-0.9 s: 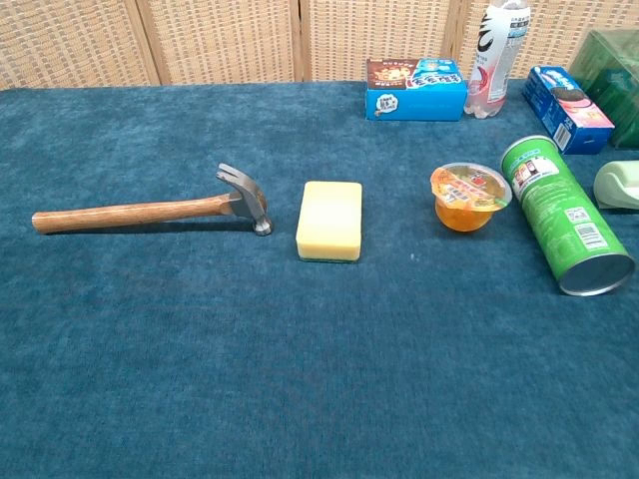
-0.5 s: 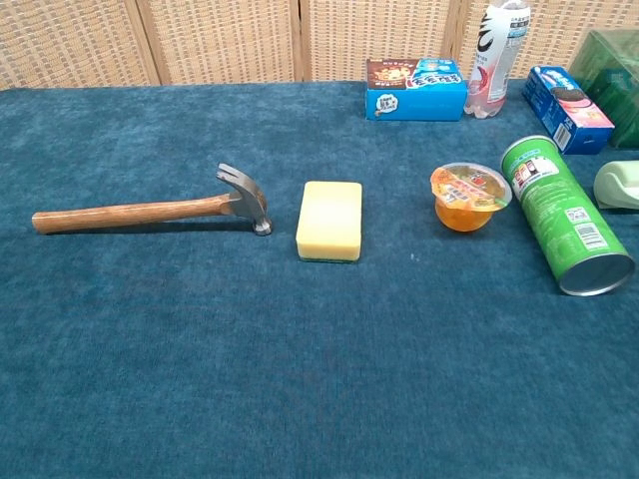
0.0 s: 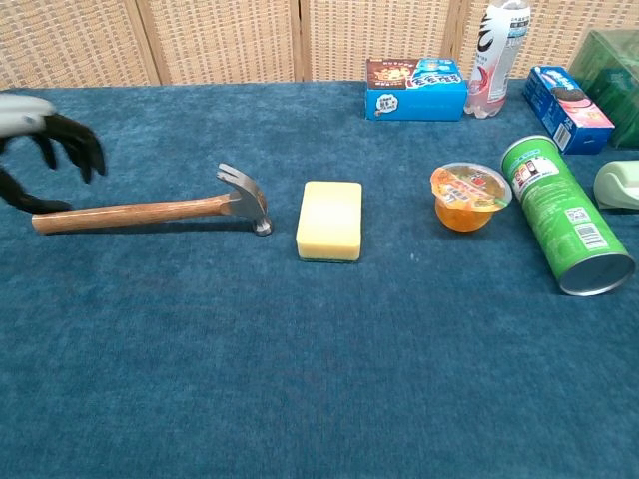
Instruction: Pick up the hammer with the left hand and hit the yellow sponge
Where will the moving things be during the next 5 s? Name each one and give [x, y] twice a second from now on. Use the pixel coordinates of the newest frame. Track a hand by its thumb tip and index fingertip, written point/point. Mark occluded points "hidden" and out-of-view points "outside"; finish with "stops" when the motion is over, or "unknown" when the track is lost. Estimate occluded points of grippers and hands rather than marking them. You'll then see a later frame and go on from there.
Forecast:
claw hammer with wooden handle: [162, 209] [162, 209] [162, 209] [162, 203] [153, 197] [142, 180] [139, 175] [144, 159] [172, 151] [193, 159] [180, 129]
five-fingered robot hand: [70, 207]/[103, 174] [173, 208]/[197, 192] [175, 221]/[198, 204] [170, 222]/[193, 220] [186, 213]/[196, 215] [173, 197]/[182, 200] [169, 194]/[179, 198] [179, 182]/[189, 189] [211, 175]/[223, 183] [231, 183]/[244, 191] [221, 150]/[234, 159]

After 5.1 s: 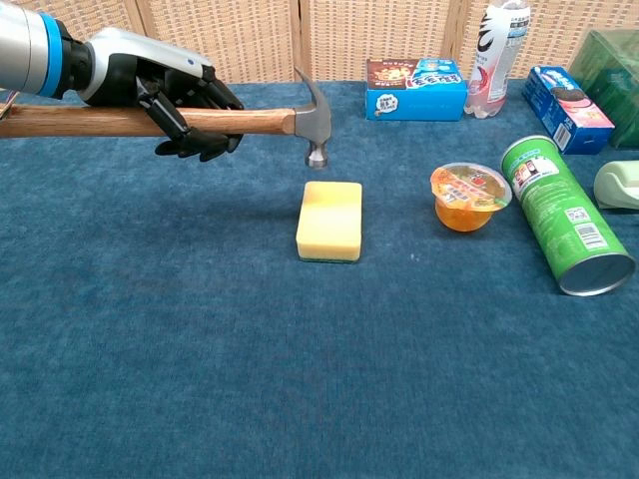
claw hammer with wooden handle: [176, 121] [167, 126] [169, 137] [184, 163] [176, 141] [142, 128] [89, 151] [99, 175] [127, 227] stops
five-fingered robot hand: [218, 142]/[231, 151] [210, 149]/[222, 157] [213, 160]/[225, 167] [228, 182]/[237, 190] [225, 160]/[235, 167] [188, 147]/[200, 153] [133, 166]/[144, 171] [137, 197]/[157, 172] [106, 210]/[148, 115] [55, 210]/[98, 107] outside

